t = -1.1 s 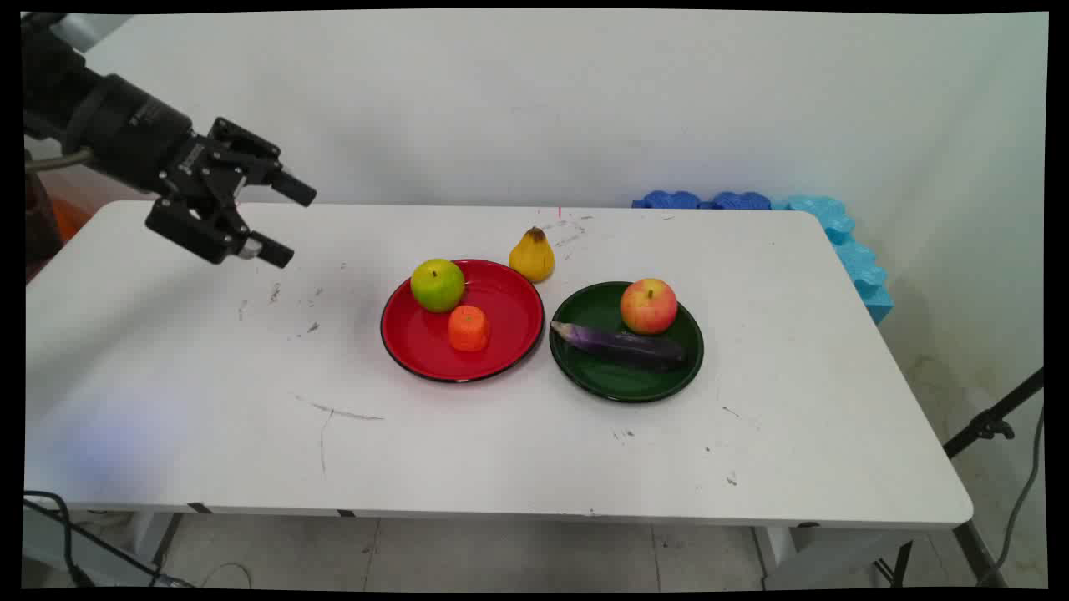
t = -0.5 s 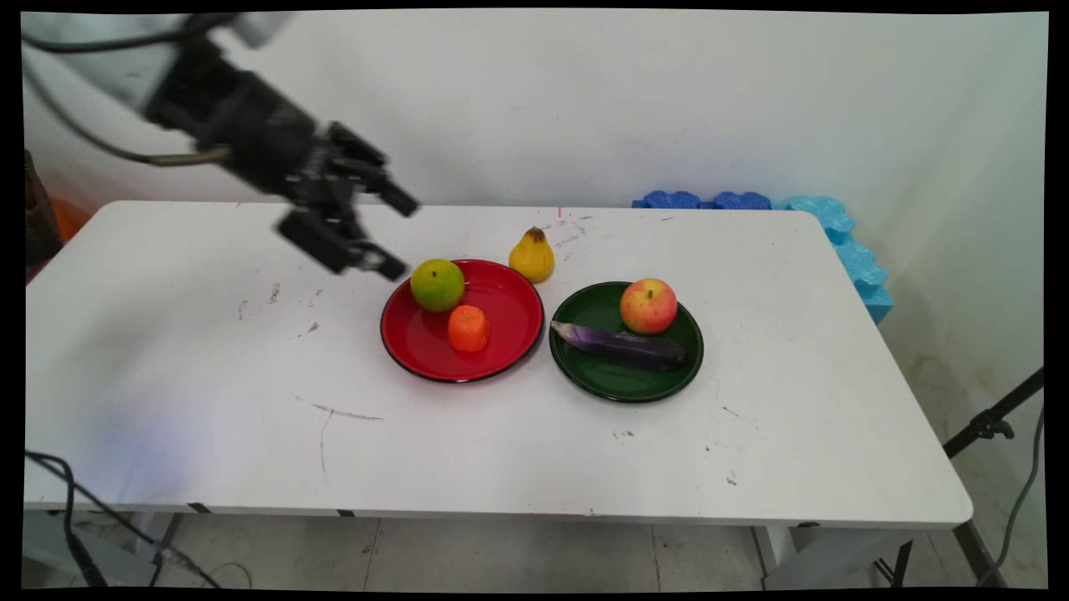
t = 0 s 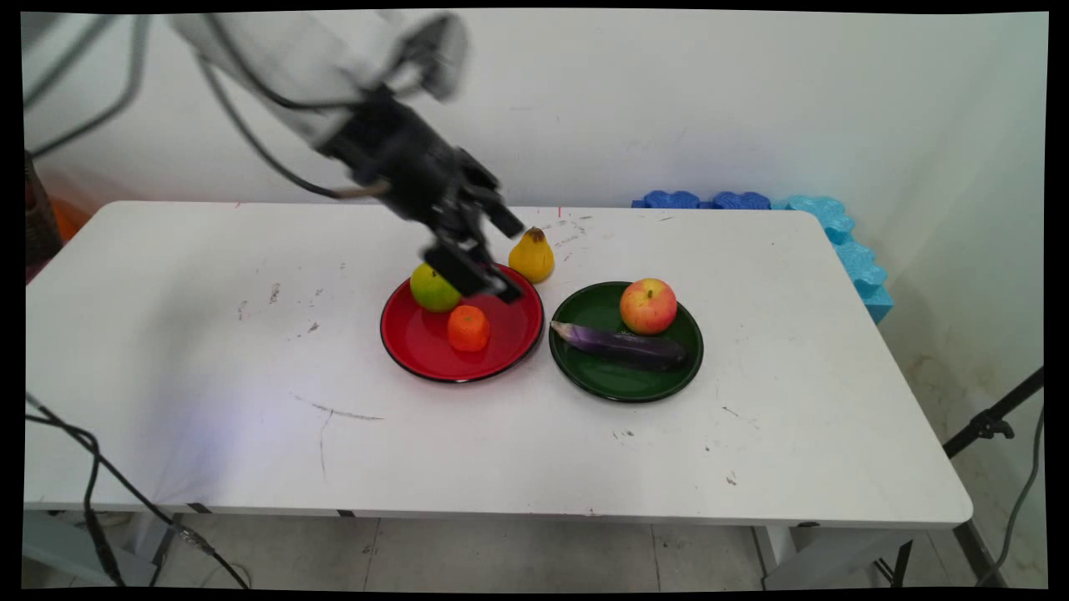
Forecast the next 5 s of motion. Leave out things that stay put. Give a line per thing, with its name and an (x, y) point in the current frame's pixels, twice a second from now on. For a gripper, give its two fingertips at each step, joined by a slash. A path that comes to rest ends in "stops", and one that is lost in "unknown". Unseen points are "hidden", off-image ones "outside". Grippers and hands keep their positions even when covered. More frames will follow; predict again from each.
purple eggplant: (621, 347) (621, 347) (621, 347) (621, 347) (631, 333) (646, 311) (614, 316) (562, 371) (539, 423) (541, 443) (540, 452)
black robot gripper: (515, 296)/(519, 230) (566, 342)/(580, 285) (591, 361)/(605, 307) (600, 366)/(611, 326) (616, 351)/(625, 319) (636, 327)/(642, 300) (598, 333)/(605, 305) (541, 387)/(550, 359) (521, 441)/(530, 411) (534, 464)/(541, 423) (541, 477)/(546, 424)

